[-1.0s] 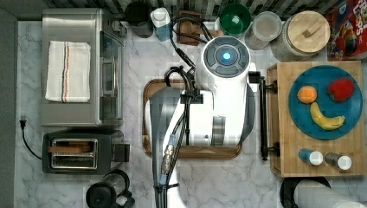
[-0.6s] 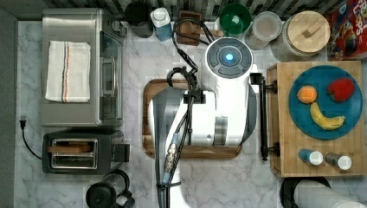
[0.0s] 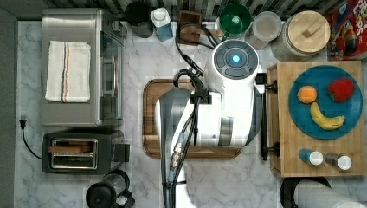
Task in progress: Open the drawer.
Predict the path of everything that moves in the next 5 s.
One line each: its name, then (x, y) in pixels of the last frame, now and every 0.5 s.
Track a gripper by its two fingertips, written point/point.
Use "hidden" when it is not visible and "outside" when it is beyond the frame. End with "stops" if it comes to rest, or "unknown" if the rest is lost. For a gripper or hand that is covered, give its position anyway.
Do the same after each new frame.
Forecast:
gripper: (226, 108)/(202, 91) (239, 109)/(211, 103) (251, 115)/(225, 116) (269, 118)/(243, 120) (276, 112)/(249, 113) (275, 103)/(249, 104) (271, 110)/(247, 111) (273, 114)/(249, 116) (266, 119)/(243, 120) (267, 120)/(244, 119) (266, 118)/(242, 116)

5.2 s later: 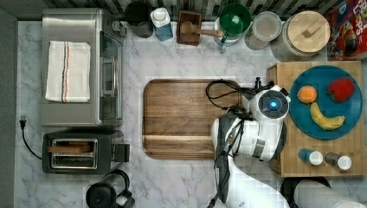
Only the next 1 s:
wooden drawer with black handle: (307, 119) (288, 119) (269, 120)
gripper: (262, 118)/(239, 116) (238, 115)/(215, 115) (218, 116)/(196, 118)

